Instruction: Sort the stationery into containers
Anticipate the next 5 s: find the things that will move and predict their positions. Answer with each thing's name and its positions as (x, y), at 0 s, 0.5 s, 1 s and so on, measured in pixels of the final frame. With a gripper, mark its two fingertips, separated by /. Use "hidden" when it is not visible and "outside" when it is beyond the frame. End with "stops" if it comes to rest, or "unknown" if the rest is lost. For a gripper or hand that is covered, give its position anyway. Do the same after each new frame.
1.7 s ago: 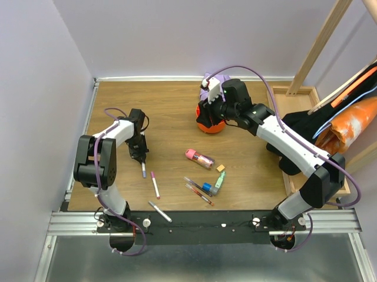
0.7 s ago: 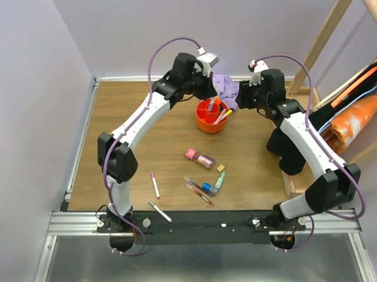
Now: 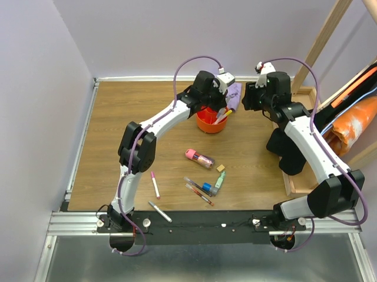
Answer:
pink-capped white marker: (155, 184) (155, 184) (155, 184) (155, 184) (155, 184) (155, 184) (156, 184) (160, 164) (185, 116) (220, 104) (220, 106)
robot's left gripper: (225, 105)/(225, 105) (218, 109)/(224, 115) (181, 81)/(197, 92) (91, 138)/(115, 134) (81, 149)/(103, 140) (79, 152)/(102, 141) (81, 150)/(103, 140) (83, 148)/(105, 138) (116, 134)/(135, 130) (118, 120)/(136, 116) (117, 115)/(136, 112)
robot's right gripper: (244, 101)/(254, 99) (243, 103)/(253, 101) (225, 108)/(234, 103) (165, 157)/(173, 150) (159, 180)/(167, 174) (147, 181)/(155, 176) (148, 182)/(154, 178) (156, 174)/(156, 174) (193, 86)/(193, 86) (220, 94)/(220, 94) (218, 97)/(218, 97)

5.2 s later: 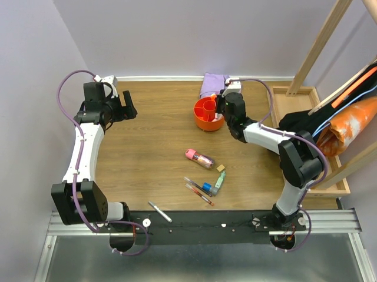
grey-capped white marker: (160, 211) (160, 211) (160, 211) (160, 211) (160, 211) (160, 211) (163, 209) (189, 141) (215, 101) (223, 104) (221, 111)
robot's left gripper: (117, 115)/(136, 112) (119, 121)/(137, 118) (111, 119)/(130, 115) (96, 129)/(114, 121) (94, 131)/(111, 121) (93, 131)/(111, 121) (94, 131)/(111, 121) (99, 125)/(117, 118) (143, 124)/(161, 130) stops
robot's right gripper: (217, 98)/(217, 98) (217, 104)/(222, 103) (201, 102)/(212, 98) (162, 191)/(169, 178) (147, 200)/(154, 187) (152, 205)/(158, 194) (154, 203)/(154, 203) (168, 125)/(168, 125) (213, 89)/(213, 89) (220, 90)/(220, 90) (220, 100)/(220, 100)

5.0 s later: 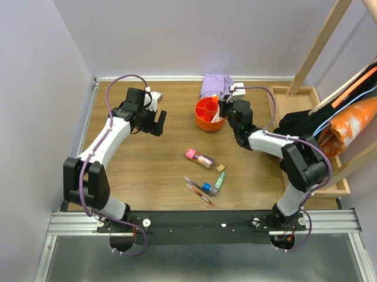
clear tube with pink cap: (200, 159) (200, 159) (200, 159) (200, 159) (200, 159) (199, 160) (199, 159) (196, 125) (206, 107) (220, 93) (215, 90)
robot's left gripper: (145, 126)/(161, 132) (144, 127)/(161, 133) (142, 131)/(159, 137) (128, 140)/(146, 140) (122, 142)/(141, 140) (122, 142)/(140, 140) (124, 144)/(142, 141) (124, 139)/(143, 137) (130, 123)/(148, 123) stops
robot's right gripper: (220, 101)/(220, 101) (218, 108)/(228, 106) (217, 120)/(227, 114) (197, 148)/(205, 137) (189, 155)/(195, 144) (186, 159)/(192, 147) (189, 160)/(193, 154) (176, 124)/(181, 118) (200, 98)/(209, 94) (216, 84)/(224, 82) (210, 80)/(218, 79)

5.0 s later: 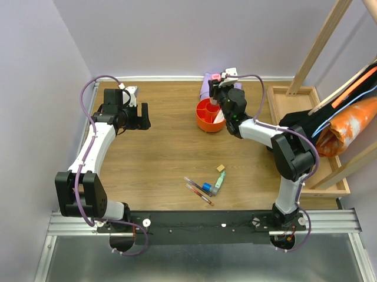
clear tube with pink cap: (215, 89) (211, 97) (210, 107) (211, 112) (211, 112) (211, 112) (211, 112) (211, 112) hidden hidden hidden
robot's left gripper: (132, 124)/(149, 125) (133, 127)/(151, 127) (134, 128)/(151, 129) (142, 133)/(159, 135) (142, 141)/(159, 143) (134, 140)/(151, 140) (134, 141)/(151, 141) (134, 142)/(151, 141) (135, 140)/(152, 140) stops
robot's right gripper: (210, 80)/(218, 79) (204, 90)/(211, 88) (203, 94)/(217, 89) (208, 108)/(225, 96) (219, 160)/(220, 147) (220, 171)/(217, 160) (219, 171)/(216, 163) (218, 168)/(218, 168) (206, 146)/(206, 146) (190, 125)/(190, 125) (195, 118)/(195, 118)

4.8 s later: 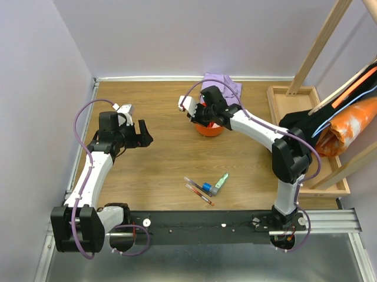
robot's left gripper: (135, 139)/(152, 138) (133, 138)/(150, 136) (133, 137)/(150, 135) (134, 138)/(151, 137) (134, 141)/(151, 139) (134, 141)/(151, 139) (132, 140)/(149, 138) (132, 140)/(149, 137) (138, 137)/(153, 135) (141, 132)/(156, 131) (140, 133)/(155, 133)
robot's right gripper: (193, 121)/(193, 121) (196, 120)/(198, 115) (196, 113)/(200, 105) (212, 172)/(210, 163) (229, 195)/(225, 187) (225, 188)/(222, 180) (222, 187)/(219, 179) (223, 179)/(222, 178) (218, 152)/(218, 152) (208, 126)/(208, 126) (210, 119)/(210, 119)

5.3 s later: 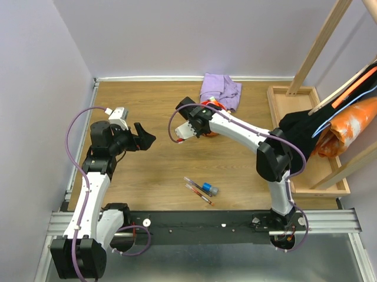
light green highlighter: hidden hidden hidden (211, 122) (211, 122) (208, 122) (204, 123) stops
robot's left gripper: (139, 136)/(155, 136) (139, 136)/(155, 136) (139, 135)/(155, 136) (148, 134)/(161, 135) (189, 108)/(189, 108) (205, 118)/(205, 118) (206, 120)/(206, 120) (190, 104)/(197, 106) (188, 96)/(188, 96) (194, 97)/(194, 97) (194, 108)/(194, 108)
robot's right gripper: (211, 119)/(211, 119) (211, 120)/(210, 120) (210, 120)/(210, 119) (198, 112)/(198, 112) (234, 76)/(234, 76) (249, 69)/(249, 69) (250, 69)/(250, 69) (250, 69)/(250, 69) (249, 69)/(249, 69) (248, 69)/(248, 69) (247, 72)/(247, 72)

